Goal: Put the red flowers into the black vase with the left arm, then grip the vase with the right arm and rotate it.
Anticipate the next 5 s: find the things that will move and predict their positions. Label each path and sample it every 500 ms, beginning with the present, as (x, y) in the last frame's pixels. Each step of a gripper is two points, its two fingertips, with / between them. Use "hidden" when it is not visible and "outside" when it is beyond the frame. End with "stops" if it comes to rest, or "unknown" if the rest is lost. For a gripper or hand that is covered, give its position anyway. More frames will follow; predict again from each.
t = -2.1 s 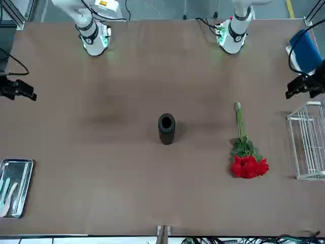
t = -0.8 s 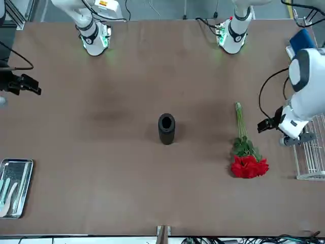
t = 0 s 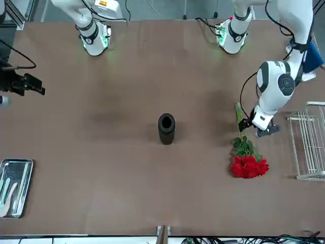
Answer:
red rose bouquet: (247, 152) (247, 152) (248, 153) (249, 153) (252, 154) (258, 155) (280, 152) (288, 145) (278, 132) (264, 117) (242, 105)
left gripper: (44, 95)/(45, 89) (46, 95)/(47, 89) (48, 95)/(49, 89) (51, 95)/(51, 90) (53, 95)/(54, 89) (53, 95)/(54, 89) (53, 94)/(54, 89) stops
right gripper: (240, 131)/(240, 123) (236, 133)/(239, 124) (238, 134)/(241, 127) (240, 136)/(243, 130) (242, 138)/(244, 133) (246, 139)/(248, 134) (260, 140)/(263, 135) (263, 138)/(266, 133) (246, 133)/(249, 127) (229, 126)/(232, 120) (208, 117)/(212, 112)

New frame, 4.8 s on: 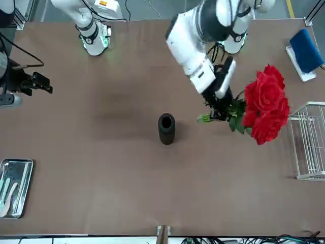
red rose bouquet: (254, 108) (225, 99) (205, 94) (193, 91) (184, 84) (183, 81) (184, 83) (183, 81) (182, 80) (181, 82) (180, 86)
right gripper: (218, 119)/(221, 114) (193, 112)/(198, 108) (180, 111)/(185, 107) (172, 112)/(177, 108) (166, 107)/(171, 103) (165, 105)/(171, 102) (167, 106)/(173, 103) (167, 105)/(173, 102) (167, 104)/(173, 100) (167, 106)/(172, 102) (166, 109)/(172, 105)

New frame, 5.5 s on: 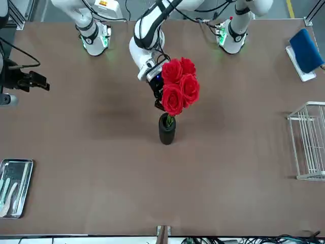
red rose bouquet: (179, 89) (176, 92) (173, 96) (172, 102) (170, 106) (173, 113) (174, 113) (173, 108) (173, 112) stops
left gripper: (49, 90)/(49, 84) (49, 90)/(49, 84) (49, 90)/(49, 84) (49, 90)/(49, 84) (49, 90)/(50, 85) (50, 91)/(51, 86) (51, 92)/(51, 86) (51, 92)/(52, 86) (52, 92)/(53, 86) (55, 91)/(55, 85) (61, 93)/(61, 87)
right gripper: (166, 111)/(172, 108) (164, 113)/(170, 110) (163, 116)/(169, 112) (162, 118)/(169, 114) (159, 120)/(173, 112) (157, 120)/(173, 112) (156, 120)/(173, 111) (155, 118)/(171, 108) (153, 113)/(170, 102) (151, 106)/(168, 95) (148, 84)/(165, 74)

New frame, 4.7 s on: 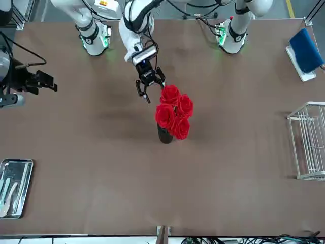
red rose bouquet: (173, 114) (173, 114) (173, 114) (173, 114) (173, 114) (173, 114) (173, 114) (173, 113) (172, 112) (169, 110) (166, 109)
left gripper: (57, 91)/(57, 85) (63, 94)/(63, 88) (92, 107)/(92, 102) (127, 120)/(128, 114) (148, 127)/(149, 117) (158, 127)/(159, 115) (164, 128)/(164, 113) (167, 128)/(166, 112) (168, 127)/(167, 113) stops
right gripper: (149, 103)/(166, 92) (147, 72)/(164, 62) (162, 49)/(180, 37) (205, 81)/(217, 61) (244, 109)/(253, 91) (280, 124)/(285, 117) (276, 122)/(275, 113) (263, 109)/(261, 100) (260, 105)/(258, 95) (261, 104)/(259, 92) (264, 101)/(262, 88)

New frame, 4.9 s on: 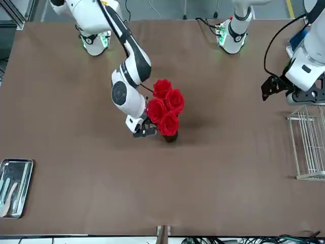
red rose bouquet: (166, 109) (166, 108) (164, 105) (162, 102) (161, 96) (161, 97) (161, 97) (162, 96) (163, 97) stops
black vase: (168, 127) (170, 126) (163, 129) (157, 132) (155, 129) (155, 128) (155, 128) (155, 128) (154, 130) (151, 137) (152, 137)
left gripper: (170, 126)/(168, 114) (170, 126)/(168, 114) (167, 126)/(159, 116) (164, 124)/(151, 117) (162, 119)/(147, 116) (163, 120)/(148, 116) (163, 120)/(148, 116) (163, 121)/(148, 116) (163, 123)/(148, 118) (162, 125)/(148, 120) (164, 126)/(146, 119)
right gripper: (264, 101)/(262, 88) (266, 101)/(264, 88) (266, 100)/(264, 87) (269, 100)/(268, 88) (282, 104)/(281, 99) (284, 106)/(282, 100) (286, 107)/(284, 102) stops

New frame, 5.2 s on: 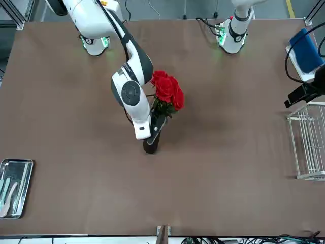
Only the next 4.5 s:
red rose bouquet: (165, 99) (160, 100) (162, 100) (165, 103) (166, 106) (165, 108) (163, 108) (164, 108) (163, 108) (161, 109)
black vase: (153, 136) (158, 127) (157, 129) (157, 131) stops

